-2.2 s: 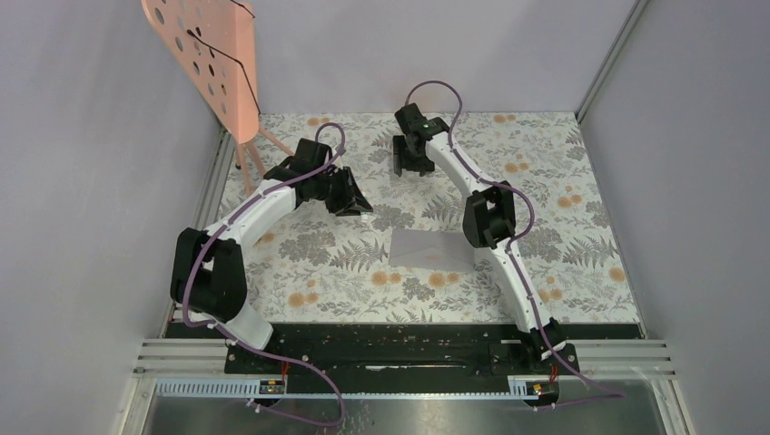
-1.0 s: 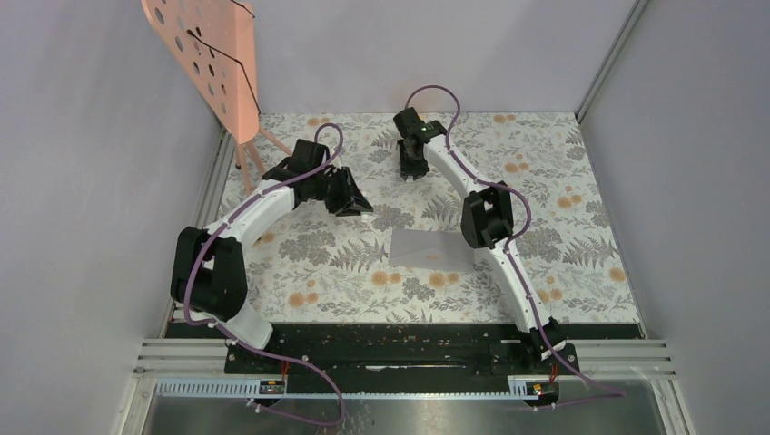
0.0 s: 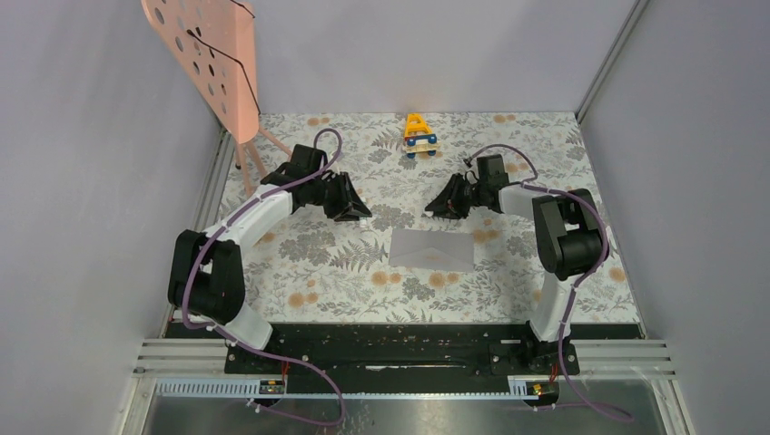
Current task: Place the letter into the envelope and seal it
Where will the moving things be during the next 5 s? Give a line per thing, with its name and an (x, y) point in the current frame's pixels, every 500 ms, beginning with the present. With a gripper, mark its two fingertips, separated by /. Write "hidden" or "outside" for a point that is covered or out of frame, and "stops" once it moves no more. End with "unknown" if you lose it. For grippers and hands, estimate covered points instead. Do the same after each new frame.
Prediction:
green and white glue stick: (362, 214) (362, 216) (362, 217) (362, 218) (361, 220) (361, 220) (361, 220) (361, 220) (368, 226) (382, 236) (399, 235)
small white glue cap: (428, 214) (429, 220) (428, 216) (428, 215) (428, 215) (428, 215) (428, 215) (428, 215) hidden (426, 173) (423, 176)
robot's left gripper: (366, 217)/(370, 214) (365, 218)/(369, 215) (365, 218)/(369, 216) (365, 219)/(369, 217) (364, 221)/(368, 218) (364, 221)/(368, 219) (364, 221)/(368, 219) (364, 221)/(368, 219) (366, 224)/(371, 222) (388, 244)/(392, 243) (404, 240)/(406, 241)
robot's right gripper: (426, 209)/(430, 213) (429, 218)/(432, 222) (430, 214)/(440, 226) (433, 201)/(451, 202) (422, 205)/(436, 197) (422, 216)/(433, 207) (425, 217)/(431, 212) (425, 217)/(430, 213) (422, 213)/(427, 210) (424, 168)/(429, 170) (423, 165)/(426, 168)

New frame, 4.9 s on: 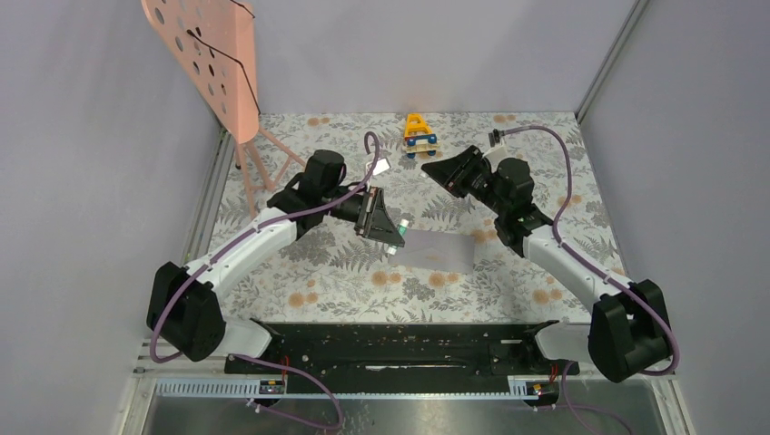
green and white glue stick: (398, 237) (405, 225) stops
small white glue cap: (424, 174) (419, 190) (416, 193) (415, 197) (414, 201) (415, 203) (414, 204) (414, 204) stops
robot's left gripper: (404, 242)/(405, 242) (411, 230)/(413, 230) stops
robot's right gripper: (423, 166)/(426, 169) (418, 181)/(420, 184) (415, 184)/(416, 187) (415, 187)/(416, 189) (413, 192)/(414, 194) (414, 192)/(416, 194) (414, 192)/(416, 194) (413, 194)/(415, 196) (408, 198)/(410, 199) stops

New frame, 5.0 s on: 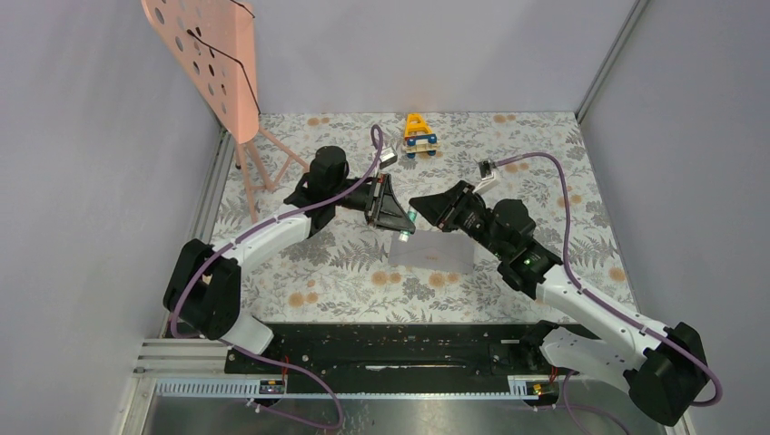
green and white glue stick: (408, 225) (408, 224) (405, 224) (403, 224) (397, 196) (396, 200) (362, 219) (360, 225) (360, 230) stops
small white glue cap: (413, 210) (413, 209) (410, 210) (408, 210) (400, 180) (397, 185) hidden hidden hidden (366, 220) (366, 220)
robot's left gripper: (415, 227)/(415, 225) (415, 225)/(415, 223) (412, 226)/(413, 224) (410, 226)/(410, 224) (404, 202)/(405, 200) (401, 206)/(403, 205) (362, 220)/(368, 220) (355, 231)/(361, 231) (351, 234)/(364, 235) (352, 221)/(377, 221) (348, 176)/(377, 176)
robot's right gripper: (409, 202)/(412, 202) (408, 202)/(411, 202) (406, 203)/(409, 204) (404, 205)/(408, 206) (382, 235)/(396, 229) (437, 202)/(461, 208) (450, 209)/(477, 218) (449, 213)/(476, 223) (449, 214)/(475, 224) (459, 210)/(490, 222) (479, 202)/(517, 213)

